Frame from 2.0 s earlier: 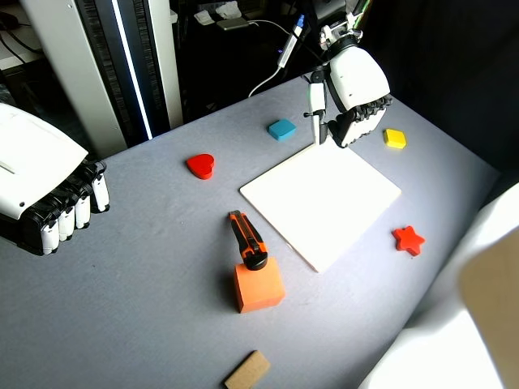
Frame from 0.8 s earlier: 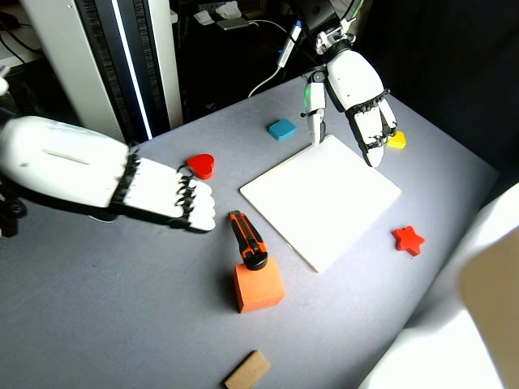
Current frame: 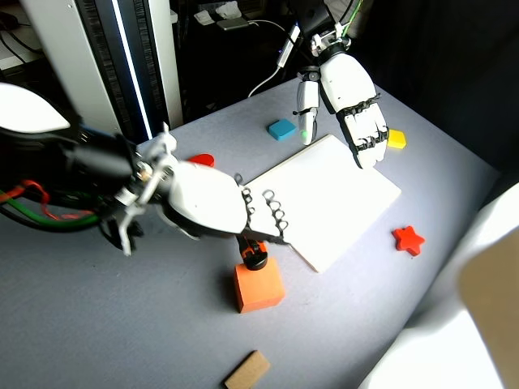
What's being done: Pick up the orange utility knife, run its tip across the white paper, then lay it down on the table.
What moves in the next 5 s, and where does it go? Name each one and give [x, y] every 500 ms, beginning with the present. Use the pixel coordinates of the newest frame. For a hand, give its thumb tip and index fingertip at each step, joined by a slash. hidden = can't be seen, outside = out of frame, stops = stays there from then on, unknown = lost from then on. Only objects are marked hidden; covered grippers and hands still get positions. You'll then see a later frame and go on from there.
orange and black utility knife: [248, 241] [248, 241] [248, 241] [248, 241] [249, 237] [249, 231] [254, 227] [289, 220] [320, 191] [337, 174] [338, 159]
orange cube: [259, 284] [259, 284] [259, 284] [259, 284] [251, 285] [235, 287] [236, 289] [236, 288] [244, 282] stops
left robot hand: [219, 226]/[276, 203] [226, 239]/[279, 216] [234, 246]/[288, 222] [239, 251]/[291, 226] [241, 252]/[279, 227] [244, 258]/[269, 224] [247, 258]/[271, 219] [288, 257]/[301, 221] [318, 231]/[328, 196] [341, 218]/[345, 181] [345, 203]/[344, 168]
right robot hand: [307, 144]/[362, 168] [306, 146]/[362, 170] [309, 149]/[370, 174] [304, 153]/[364, 178] [308, 154]/[364, 180] [310, 155]/[364, 180] [311, 155]/[366, 180] [325, 158]/[384, 180] [370, 161]/[431, 174] [377, 163]/[436, 176] [379, 163]/[438, 177]

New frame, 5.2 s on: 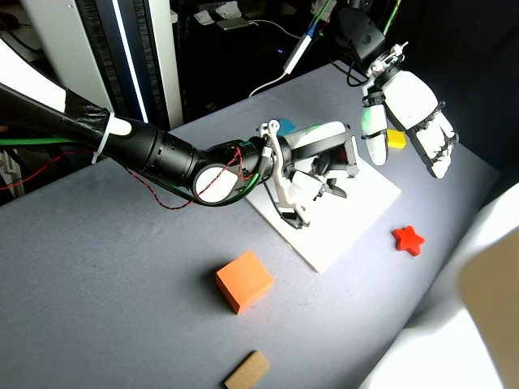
orange and black utility knife: [337, 154] [323, 155] [317, 160] [304, 177] [299, 186] [294, 186] [276, 197] [255, 210] [238, 222] [238, 226] [239, 227]
left robot hand: [345, 196]/[342, 163] [335, 195]/[329, 163] [330, 201]/[324, 168] [319, 218]/[312, 182] [313, 228]/[308, 190] [298, 220]/[307, 186] [274, 228]/[288, 193] [247, 238]/[263, 203] [225, 243]/[250, 213] [218, 223]/[263, 208] [193, 209]/[235, 197]
right robot hand: [379, 164]/[438, 177] [380, 164]/[440, 177] [380, 164]/[439, 177] [379, 164]/[438, 177] [379, 164]/[438, 177] [377, 165]/[435, 179] [355, 167]/[412, 185] [328, 168]/[383, 193] [307, 170]/[361, 199] [310, 170]/[363, 199] [308, 169]/[350, 196]

